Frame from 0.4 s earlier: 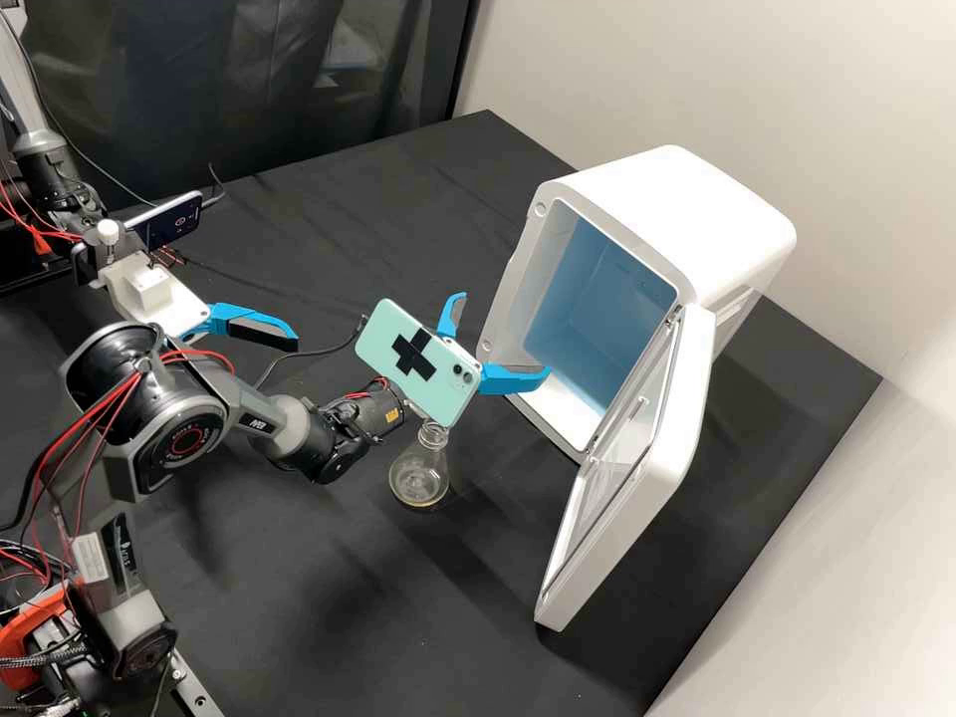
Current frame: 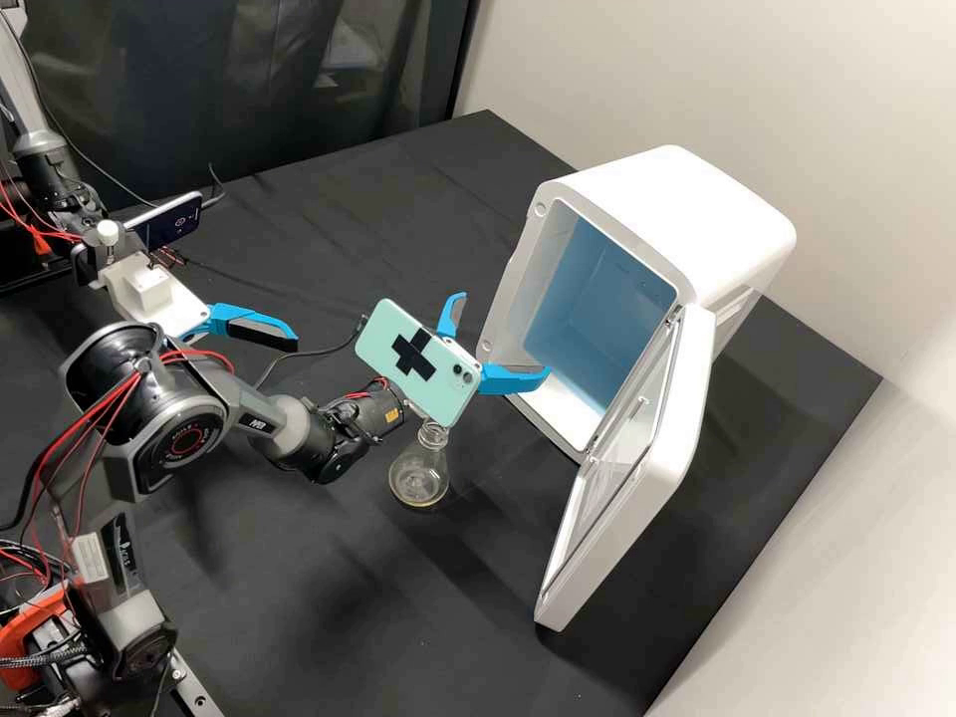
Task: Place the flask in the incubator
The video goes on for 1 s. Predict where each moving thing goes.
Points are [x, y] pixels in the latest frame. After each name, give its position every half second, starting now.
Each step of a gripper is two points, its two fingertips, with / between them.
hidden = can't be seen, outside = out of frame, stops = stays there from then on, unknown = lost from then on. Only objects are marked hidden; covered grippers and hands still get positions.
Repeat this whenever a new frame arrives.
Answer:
left gripper: [296, 345]/[218, 414] [315, 333]/[234, 403] [312, 304]/[233, 375]

